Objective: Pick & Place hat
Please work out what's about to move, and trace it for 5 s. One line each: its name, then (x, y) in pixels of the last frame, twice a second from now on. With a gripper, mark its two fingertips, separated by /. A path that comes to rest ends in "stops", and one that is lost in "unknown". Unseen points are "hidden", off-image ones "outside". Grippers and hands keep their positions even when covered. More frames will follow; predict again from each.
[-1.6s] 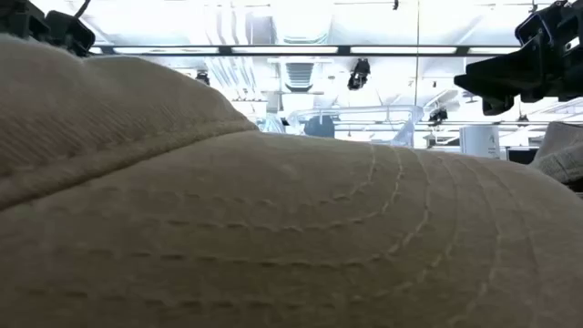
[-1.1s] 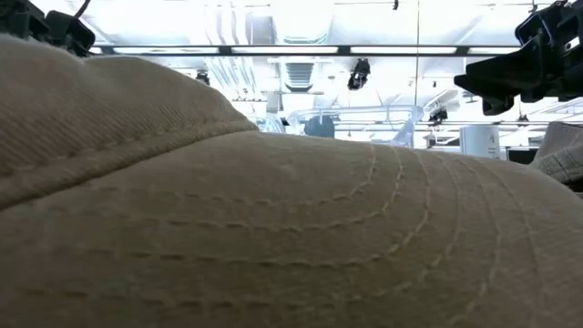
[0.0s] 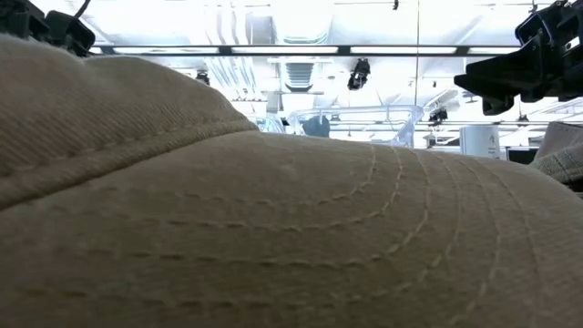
robot's right gripper: (465, 72)/(454, 81) (464, 72)/(454, 81) (465, 72)/(454, 81) (464, 72)/(454, 81) (464, 71)/(454, 81) (462, 67)/(455, 87) (473, 11)/(463, 34) (473, 10)/(476, 60) outside/(575, 20) outside/(547, 93) (386, 141)/(458, 262)

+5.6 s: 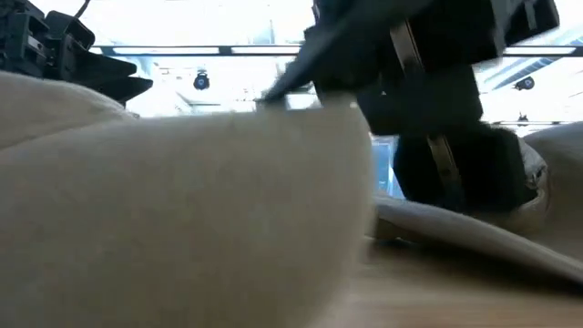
tan baseball cap: (169, 211) (237, 147) (284, 53) (313, 64) (341, 103) (368, 143) (375, 157) (377, 164) (378, 167) stops
clear plastic bin: (356, 162) (356, 162) (356, 162) (361, 162) (368, 162) (374, 162) stops
robot's right gripper: (279, 113)/(290, 134) (371, 19)/(371, 20) outside outside (410, 69)/(410, 69) (397, 81)/(397, 81) (386, 107)/(386, 107) (385, 128)/(392, 131) (389, 88)/(400, 97) (473, 60)/(484, 74) outside

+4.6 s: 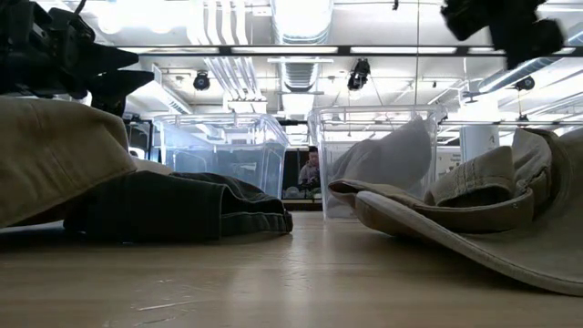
tan baseball cap: (487, 211) (487, 211) (484, 212) (479, 214) (433, 97) (372, 11) (369, 59) (370, 128) (366, 133) (363, 137) (363, 137)
robot's left gripper: (149, 88)/(135, 73) (149, 88)/(135, 73) (149, 88)/(135, 72) (149, 88)/(135, 72) (149, 88)/(135, 72) (149, 87)/(136, 71) (149, 87)/(136, 72) (149, 87)/(136, 71) (149, 87)/(136, 71) (149, 82)/(135, 63) (148, 72)/(134, 48)
robot's right gripper: (502, 49)/(513, 66) outside outside outside (549, 58)/(549, 59) (391, 10)/(391, 10) (398, 49)/(398, 49) (389, 103)/(389, 103) (380, 116)/(376, 113) (377, 103)/(364, 93) (379, 77)/(373, 71)

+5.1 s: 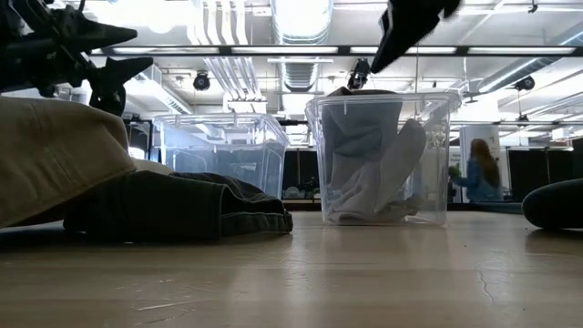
tan baseball cap: (55, 159) (55, 159) (55, 159) (55, 159) (55, 159) (55, 159) (68, 161) (91, 164) (134, 166) (131, 166) (116, 164)
dark gray baseball cap: (176, 207) (176, 207) (176, 207) (176, 207) (176, 207) (176, 207) (203, 208) (248, 209) (318, 210) (314, 210) (281, 210)
robot's left gripper: (148, 72)/(134, 49) (148, 72)/(134, 49) (148, 72)/(134, 49) (148, 72)/(134, 49) (144, 65)/(136, 35) (144, 56)/(137, 26) (71, 158)/(80, 135) (109, 201)/(114, 176) (89, 221)/(81, 198) (205, 97)/(215, 67) (111, 265)/(109, 255)
robot's right gripper: (375, 70)/(372, 72) outside/(351, 2) outside outside outside outside outside/(380, 15) outside/(376, 20) (380, 15)/(383, 38) (390, 38)/(394, 60) (391, 38)/(395, 60)

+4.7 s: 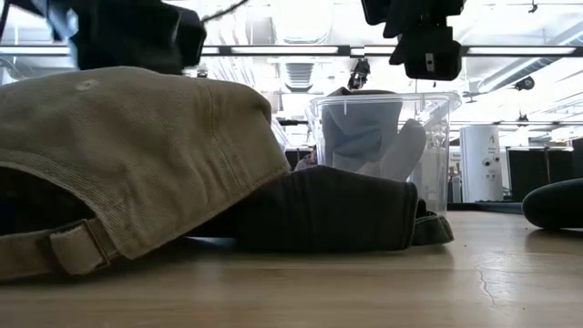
tan baseball cap: (378, 178) (378, 178) (378, 178) (378, 178) (378, 178) (378, 178) (423, 160) (441, 166) (441, 166) (416, 166) (391, 167)
tan baseball cap: (363, 137) (363, 137) (363, 137) (363, 137) (363, 137) (363, 137) (430, 117) (453, 138) (453, 138) (420, 143) (388, 148)
tan baseball cap: (129, 166) (108, 163) (86, 161) (91, 164) (83, 164) (41, 164) (50, 146) (50, 146) (46, 155) stops
dark gray baseball cap: (312, 210) (260, 210) (208, 210) (208, 209) (215, 213) (251, 232) (228, 232) (226, 232) (205, 232) stops
clear plastic bin: (383, 159) (383, 159) (383, 159) (383, 159) (383, 159) (383, 159) (400, 159) (419, 159) (419, 159) (396, 160) (373, 162)
robot's left gripper: (187, 145)/(196, 110) (79, 265)/(57, 274) (122, 175)/(84, 184) (147, 124)/(159, 117) (199, 184)/(218, 169) (203, 177)/(191, 154) (185, 127)/(173, 108) (169, 155)/(161, 143) (166, 168)/(162, 158) (167, 167)/(163, 158) (168, 166)/(168, 156)
robot's right gripper: (390, 38)/(394, 60) (391, 38)/(395, 60) (393, 42)/(397, 64) (404, 64)/(408, 84) (404, 64)/(408, 84) (398, 60)/(406, 81) (366, 51)/(377, 76) (396, 25)/(405, 50) (564, 107)/(576, 106) (487, 143)/(498, 143) (424, 149)/(435, 150)

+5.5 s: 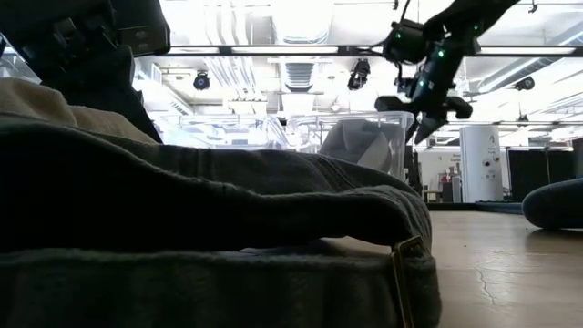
tan baseball cap: (47, 155) (51, 157) (59, 160) (71, 163) (103, 169) (207, 151) (306, 66) (357, 73) (344, 116) (345, 151) (348, 148)
dark gray baseball cap: (208, 232) (212, 233) (236, 235) (265, 237) (281, 237) (332, 235) stops
robot's left gripper: (169, 166)/(169, 155) (161, 175)/(162, 163) (206, 171)/(197, 163) (222, 173)/(213, 164) (238, 167)/(232, 159) (268, 92)/(267, 77) outside (217, 43)/(222, 24) (202, 85)/(210, 68) (194, 103)/(203, 87) (192, 107)/(202, 91)
robot's right gripper: (403, 144)/(412, 144) (409, 98)/(419, 104) (357, 106)/(370, 124) (308, 141)/(323, 162) (286, 127)/(300, 150) (288, 102)/(289, 102) outside (393, 39)/(393, 39) (347, 89)/(347, 89) (338, 140)/(339, 140) (341, 115)/(346, 119)

